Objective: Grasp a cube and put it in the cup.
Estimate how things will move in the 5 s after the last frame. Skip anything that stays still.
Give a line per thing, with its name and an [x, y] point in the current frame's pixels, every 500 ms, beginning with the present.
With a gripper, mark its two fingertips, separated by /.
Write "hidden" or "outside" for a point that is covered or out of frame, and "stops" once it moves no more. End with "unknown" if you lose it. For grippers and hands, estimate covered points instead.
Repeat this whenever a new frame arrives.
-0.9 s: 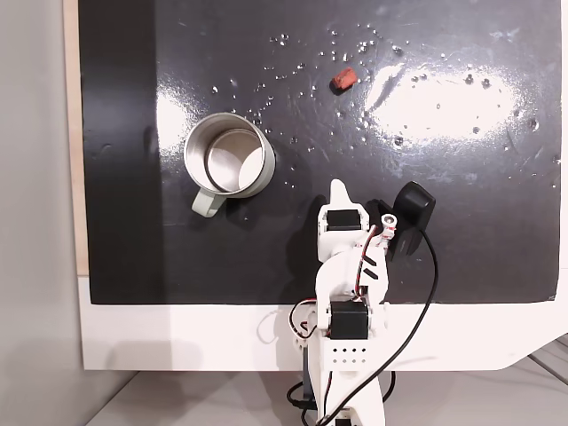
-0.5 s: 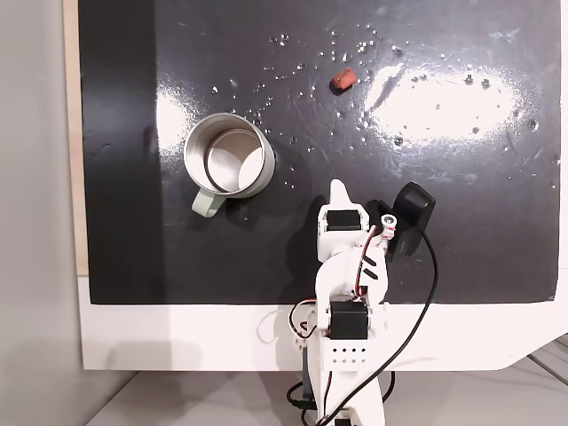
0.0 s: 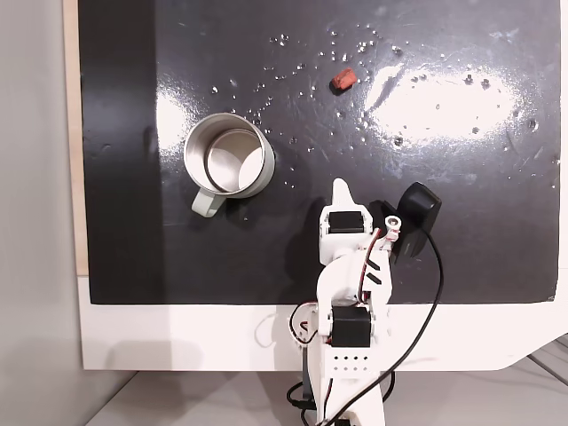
gripper: [344, 183]/[344, 183] [344, 151]/[344, 151] [374, 95]/[374, 95] [364, 66]/[364, 66] [345, 63]/[345, 63] [350, 65]/[350, 65] [350, 66]/[347, 53] [352, 86]/[342, 48] [355, 96]/[346, 61] [348, 99]/[338, 68] [349, 98]/[346, 88]

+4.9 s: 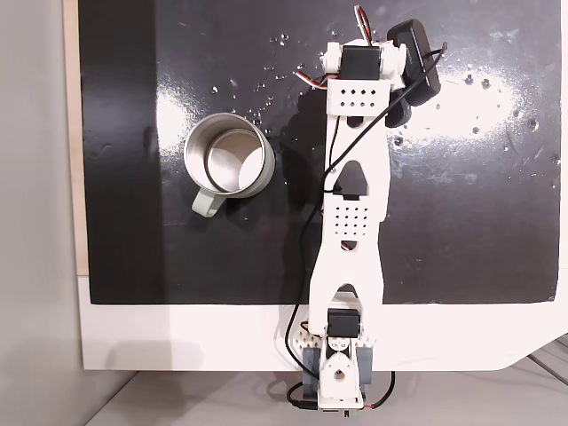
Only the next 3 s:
gripper: [348, 98]/[345, 87] [352, 91]/[350, 81] [357, 71]/[354, 58] [341, 87]/[336, 73] [268, 128]/[261, 116] [230, 162]/[221, 153] [233, 166]/[206, 136]

